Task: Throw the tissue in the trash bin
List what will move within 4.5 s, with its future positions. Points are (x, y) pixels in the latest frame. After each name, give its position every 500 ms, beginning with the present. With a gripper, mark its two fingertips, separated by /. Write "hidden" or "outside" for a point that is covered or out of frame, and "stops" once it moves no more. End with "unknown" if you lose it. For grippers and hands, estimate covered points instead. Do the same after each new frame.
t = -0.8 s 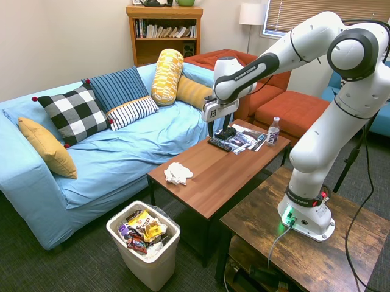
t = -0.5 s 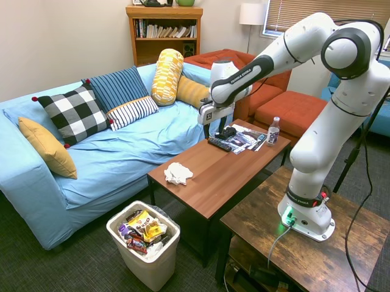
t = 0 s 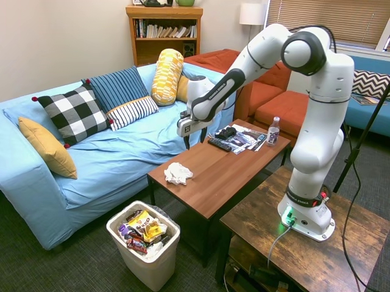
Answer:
crumpled white tissue: (178, 173) (178, 173) (178, 173) (178, 174) (178, 174) (176, 175) (168, 174) (155, 189) (149, 215) (151, 228)
white gripper with black fingers: (188, 149)/(202, 142) (177, 163)/(191, 156) (171, 174)/(184, 166) (171, 177)/(184, 170) (171, 178)/(181, 172) (173, 176)/(178, 173) (168, 172)/(170, 170) (153, 182)/(155, 181) (145, 206)/(147, 205) (147, 217)/(149, 215)

